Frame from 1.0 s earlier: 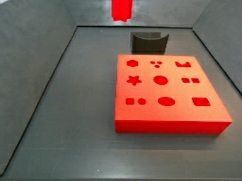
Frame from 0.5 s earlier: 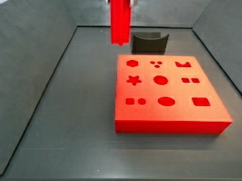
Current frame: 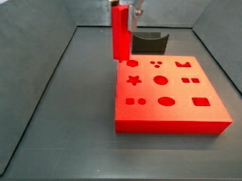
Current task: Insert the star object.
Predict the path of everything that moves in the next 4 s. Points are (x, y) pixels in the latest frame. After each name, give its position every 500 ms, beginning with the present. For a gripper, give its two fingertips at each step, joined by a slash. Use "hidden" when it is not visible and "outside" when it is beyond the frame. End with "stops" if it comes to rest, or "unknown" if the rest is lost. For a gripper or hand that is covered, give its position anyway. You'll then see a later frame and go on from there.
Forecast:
red star-shaped peg: (121, 33) (133, 43) (141, 51) (147, 51) (146, 56) (141, 59) (139, 64) (138, 69) (138, 75)
gripper: (131, 29)/(115, 24) (142, 42)/(128, 36) (153, 55)/(138, 49) (159, 49)/(143, 45) (155, 52)/(138, 49) (151, 55)/(134, 51) (145, 59)/(129, 54) (149, 66)/(134, 62) (145, 77)/(131, 72)

